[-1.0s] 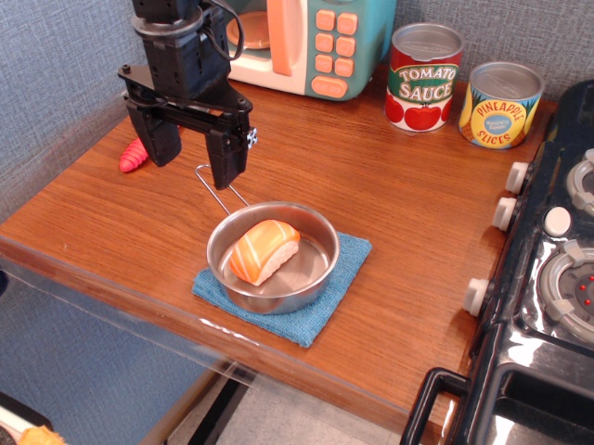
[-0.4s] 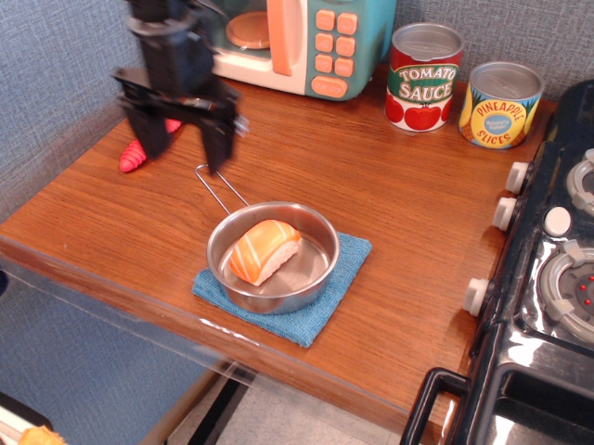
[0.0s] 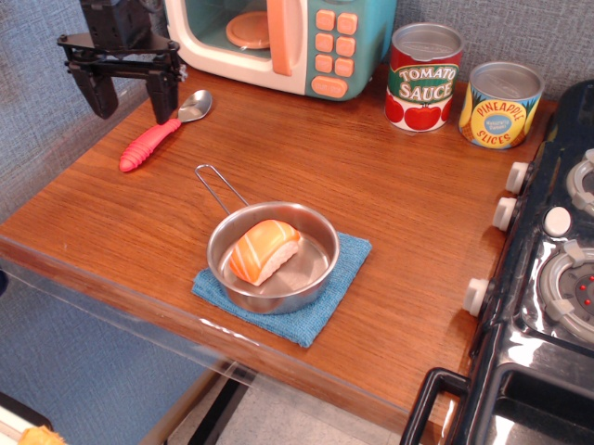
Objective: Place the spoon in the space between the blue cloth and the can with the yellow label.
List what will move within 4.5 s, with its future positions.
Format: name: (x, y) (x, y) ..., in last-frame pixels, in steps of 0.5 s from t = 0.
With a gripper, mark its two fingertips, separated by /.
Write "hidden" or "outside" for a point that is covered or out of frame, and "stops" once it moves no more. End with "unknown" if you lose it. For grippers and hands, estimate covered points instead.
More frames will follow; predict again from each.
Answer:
spoon with red handle: (165, 130) (165, 130) (165, 130) (158, 115) (199, 93) (324, 136) (449, 180) (436, 192) (412, 196) (413, 197)
black robot gripper: (105, 118)/(163, 123) (111, 140)/(165, 146) (126, 150)/(167, 157) (127, 137)/(155, 143) (166, 114)/(198, 122) (290, 156)/(323, 169) (414, 199)/(448, 215) (402, 211)/(436, 227) (378, 217)/(410, 231) (367, 206)/(423, 229)

